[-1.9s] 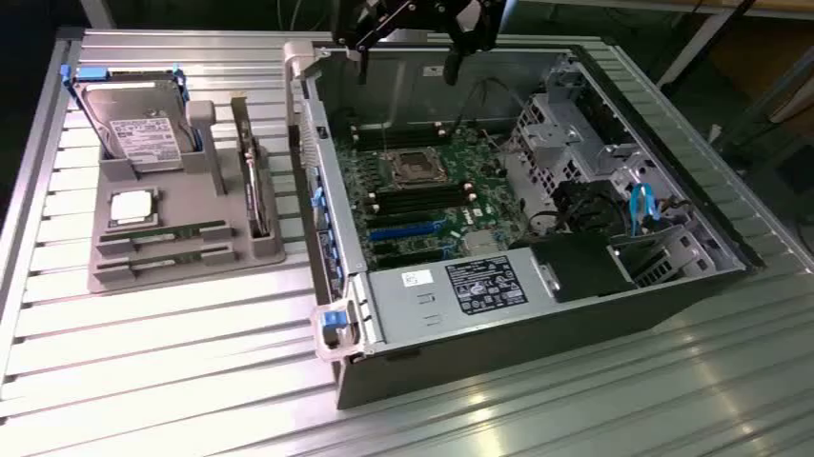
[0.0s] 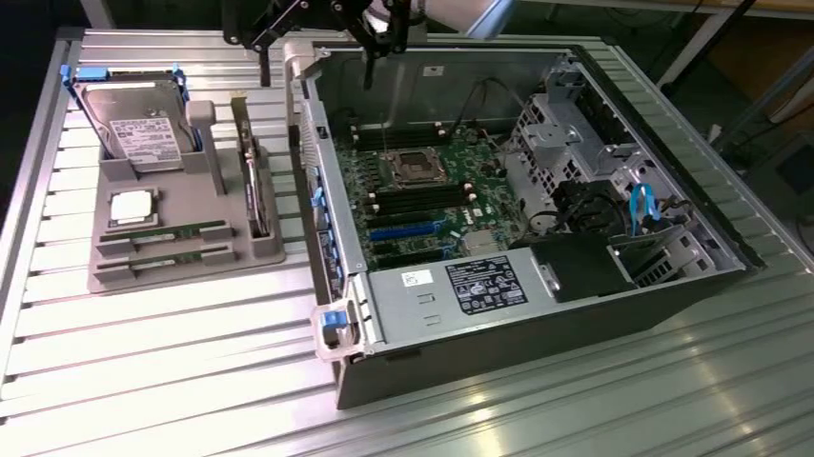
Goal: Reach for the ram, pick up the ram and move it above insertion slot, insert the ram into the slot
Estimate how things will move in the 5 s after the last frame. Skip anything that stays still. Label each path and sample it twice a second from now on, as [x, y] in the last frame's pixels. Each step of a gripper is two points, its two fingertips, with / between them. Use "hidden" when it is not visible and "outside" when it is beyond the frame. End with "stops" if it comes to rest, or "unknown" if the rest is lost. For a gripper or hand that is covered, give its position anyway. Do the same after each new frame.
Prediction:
black two-finger robot gripper: [266, 86]/[368, 89] [222, 87]/[329, 91] [174, 88]/[286, 92] [124, 89]/[242, 94] [82, 91]/[203, 97] [62, 92]/[185, 98] [57, 92]/[183, 98] [52, 92]/[180, 98] [51, 95]/[179, 100] [57, 105]/[182, 110] [63, 114]/[185, 118]

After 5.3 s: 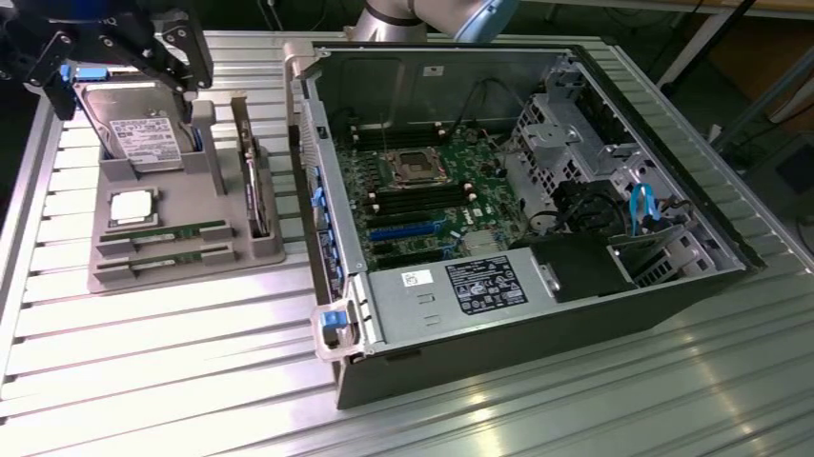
black two-finger robot gripper: [66, 119]/[187, 122] [73, 129]/[190, 132] [79, 139]/[193, 141] [83, 147]/[196, 147] [83, 149]/[196, 148] [83, 154]/[197, 149] [85, 158]/[198, 147] [86, 162]/[198, 145] [87, 166]/[198, 144] [90, 170]/[197, 141] [95, 175]/[196, 138]

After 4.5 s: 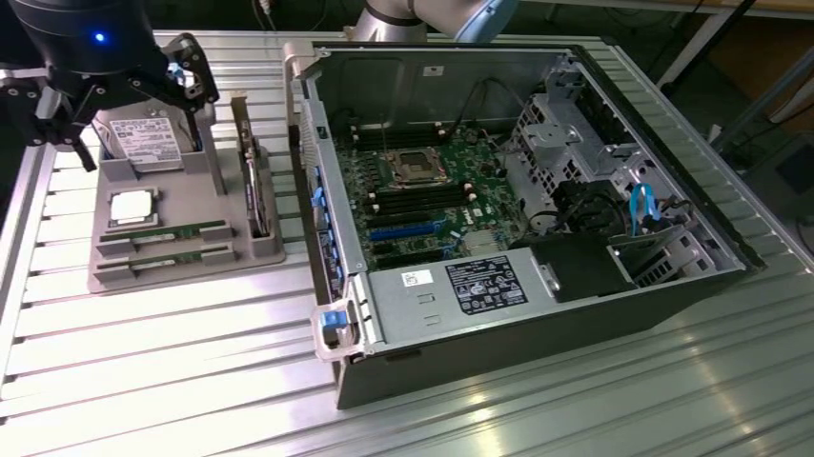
black two-finger robot gripper: [90, 170]/[197, 141] [95, 175]/[196, 138] [99, 178]/[195, 136] [103, 182]/[195, 133] [108, 184]/[193, 130] [113, 186]/[191, 129] [118, 188]/[189, 127] [123, 190]/[186, 125] [130, 192]/[181, 124] [136, 194]/[177, 122] [140, 195]/[172, 121]

